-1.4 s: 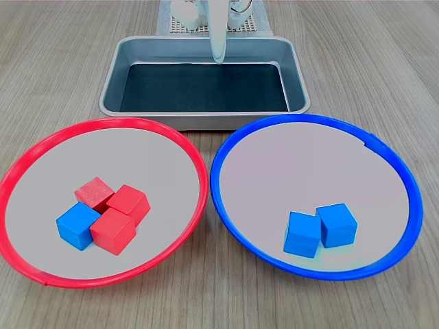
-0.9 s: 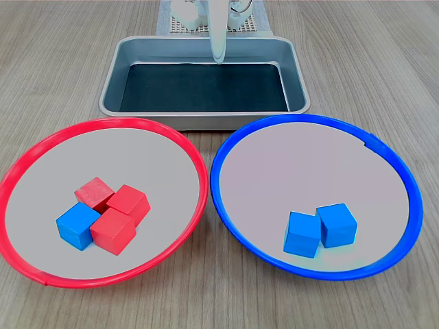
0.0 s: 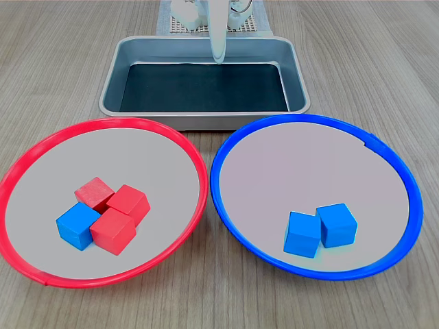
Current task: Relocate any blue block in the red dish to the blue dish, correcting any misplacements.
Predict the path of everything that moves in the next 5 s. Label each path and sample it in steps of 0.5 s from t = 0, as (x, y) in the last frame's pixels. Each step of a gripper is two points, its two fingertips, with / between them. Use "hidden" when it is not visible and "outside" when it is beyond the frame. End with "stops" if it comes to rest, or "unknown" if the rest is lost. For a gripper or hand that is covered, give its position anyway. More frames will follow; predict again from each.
blue block: (78, 225) (78, 225) (78, 225) (78, 225) (78, 225) (78, 225) (78, 225) (78, 225) (78, 225) (78, 220) (82, 201)
pale red block: (95, 196) (95, 196) (95, 196) (95, 196) (95, 196) (95, 196) (95, 196) (96, 196) (97, 195) (99, 195) (104, 193)
red block: (128, 206) (128, 206) (128, 206) (128, 206) (128, 206) (128, 206) (128, 206) (131, 202) (139, 192) (141, 189) (141, 187)
red block: (113, 231) (113, 231) (113, 231) (113, 231) (113, 231) (113, 231) (113, 231) (116, 227) (124, 217) (126, 216) (128, 217)
white robot gripper: (219, 63)/(218, 58) (218, 49)/(217, 43) (217, 34)/(216, 27) (181, 50)/(182, 46) (104, 111)/(111, 115) (63, 167)/(82, 183) (51, 202)/(74, 224) (59, 212)/(84, 237) (71, 210)/(97, 235) (72, 207)/(96, 236) (75, 191)/(95, 220)

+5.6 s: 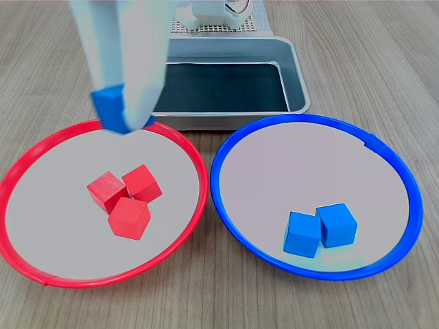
blue block: (121, 108) (268, 97) (278, 150) (283, 183) (297, 186) (304, 191) stops
white robot gripper: (113, 101)/(135, 128) (260, 90)/(281, 116) (273, 143)/(285, 171) (280, 174)/(290, 204) (282, 165)/(292, 189) (258, 138)/(271, 151) (200, 60)/(200, 51) (214, 59)/(213, 53) (217, 62)/(216, 58) stops

